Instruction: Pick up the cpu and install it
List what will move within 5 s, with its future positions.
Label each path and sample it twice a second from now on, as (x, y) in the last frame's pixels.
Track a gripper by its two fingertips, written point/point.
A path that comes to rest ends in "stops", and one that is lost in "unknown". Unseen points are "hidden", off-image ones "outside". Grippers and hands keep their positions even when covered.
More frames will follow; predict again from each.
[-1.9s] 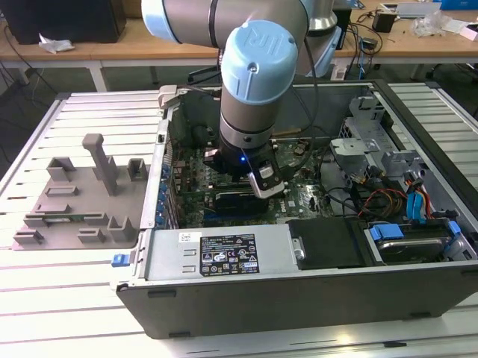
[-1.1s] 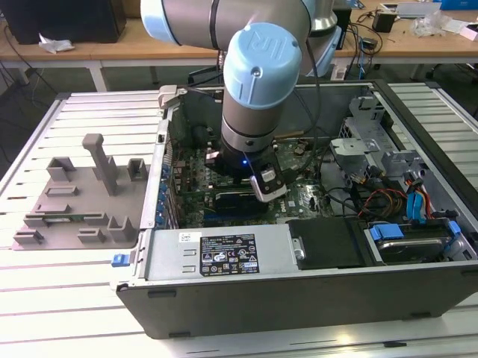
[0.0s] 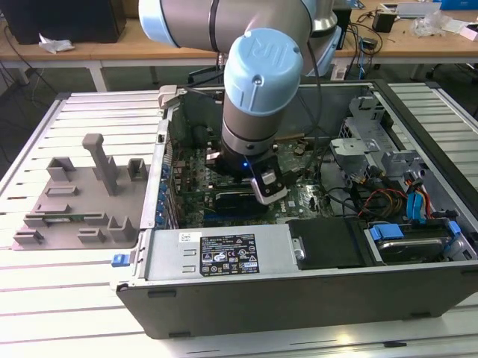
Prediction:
metal CPU socket lever: (249, 182) (249, 182) (249, 182) hidden hidden hidden hidden (247, 172) stops
gripper: (238, 180)/(238, 180) (239, 181)/(239, 180) (237, 181)/(237, 181) (235, 179)/(235, 179) (235, 177)/(234, 177) (235, 176)/(235, 176) (235, 170)/(235, 170) (235, 164)/(235, 164) (236, 158)/(235, 158) (239, 162)/(239, 162) (242, 165)/(241, 165)

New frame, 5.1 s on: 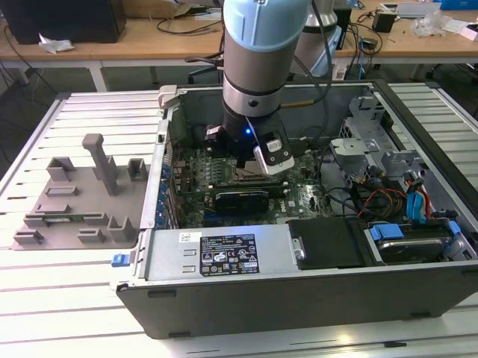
metal CPU socket lever: (247, 172) (248, 172) (248, 172) (249, 173) (249, 175) (249, 176) (249, 178) (249, 179) stops
gripper: (242, 165)/(242, 165) (243, 163)/(242, 163) (243, 164)/(243, 164) (246, 167)/(245, 167) (245, 171)/(244, 171) (242, 173)/(242, 173) (239, 176)/(239, 176) (239, 178)/(238, 178) (236, 182)/(236, 182) stops

